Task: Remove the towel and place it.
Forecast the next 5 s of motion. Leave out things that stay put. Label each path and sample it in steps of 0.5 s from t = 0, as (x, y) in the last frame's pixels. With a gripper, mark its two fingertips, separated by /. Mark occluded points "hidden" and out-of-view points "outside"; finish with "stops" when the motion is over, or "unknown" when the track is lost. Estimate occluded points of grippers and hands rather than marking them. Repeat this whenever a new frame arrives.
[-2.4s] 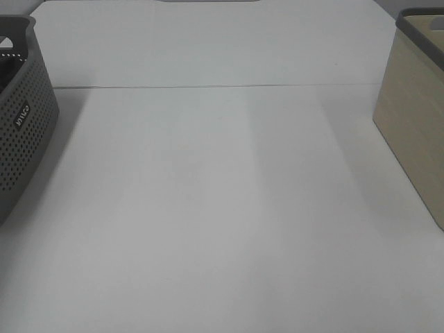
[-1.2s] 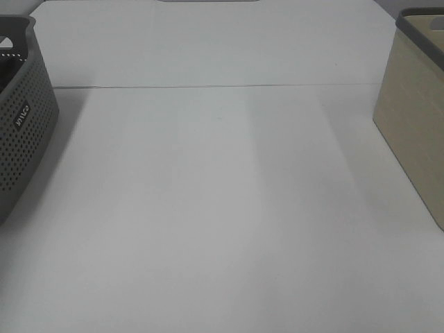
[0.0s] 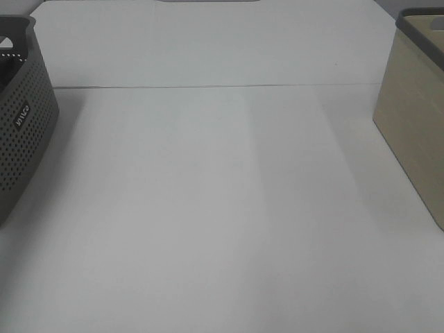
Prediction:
dark grey towel: (8, 71) (18, 73) (28, 74) (42, 75) (105, 78) (130, 84) (153, 85) (159, 86) (162, 90) (169, 95) (207, 80)
right gripper: outside outside outside outside (343, 64)/(315, 103) (301, 90)/(281, 124) (276, 94)/(259, 123) (250, 120)/(232, 155) (245, 138)/(240, 148) (252, 144)/(252, 151) (327, 104)/(332, 112)

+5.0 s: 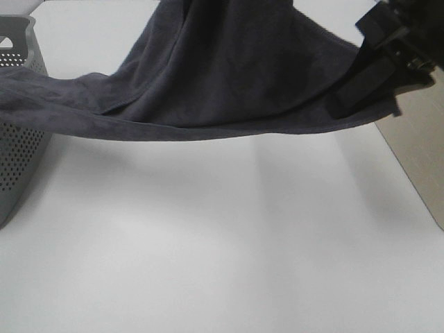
dark grey towel: (207, 80) (270, 109) (271, 93) (250, 80) (223, 68) (231, 88) (233, 77) (230, 78) (222, 68) (228, 53) (226, 55)

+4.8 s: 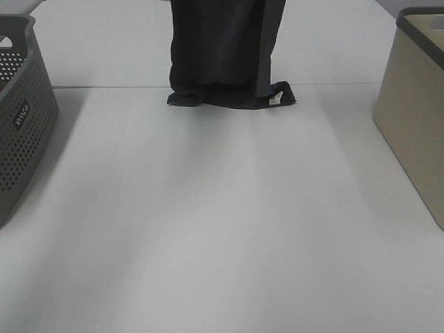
dark grey towel: (225, 53) (227, 57) (221, 71) (216, 86) (213, 86) (214, 81) (215, 76) (228, 75) (214, 62) (224, 57) (223, 59)
left gripper: outside outside outside (58, 50)/(62, 44) (50, 39)/(54, 33) outside outside outside outside outside outside

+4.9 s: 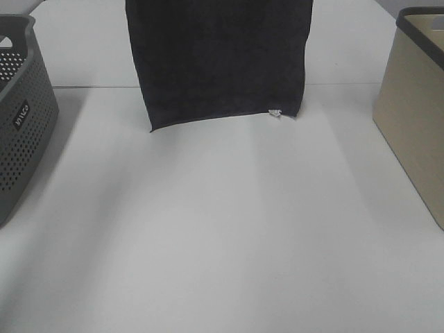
dark grey towel: (219, 59) (232, 60) (247, 60) (242, 72) (223, 96) (211, 143) (228, 242) (242, 250) stops

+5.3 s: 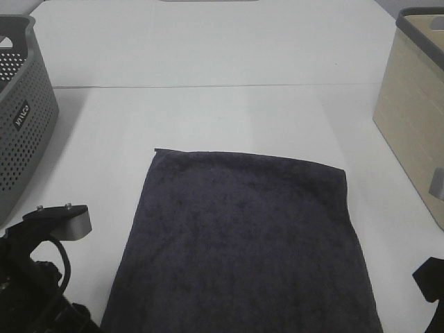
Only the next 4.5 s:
left gripper: outside (124, 305)/(134, 288) (105, 201)/(115, 189) (84, 172)/(106, 167) (53, 151)/(94, 156) (84, 162)/(124, 164) (103, 164)/(141, 164) (129, 159)/(164, 159) (135, 162)/(169, 161) (159, 165)/(193, 166)
right gripper: outside (405, 310)/(443, 310) (392, 192)/(443, 196) (359, 144)/(407, 152) (352, 130)/(396, 140) (335, 144)/(387, 155) (326, 175)/(374, 182) (324, 179)/(370, 186) (317, 182)/(359, 191) (304, 178)/(344, 183)

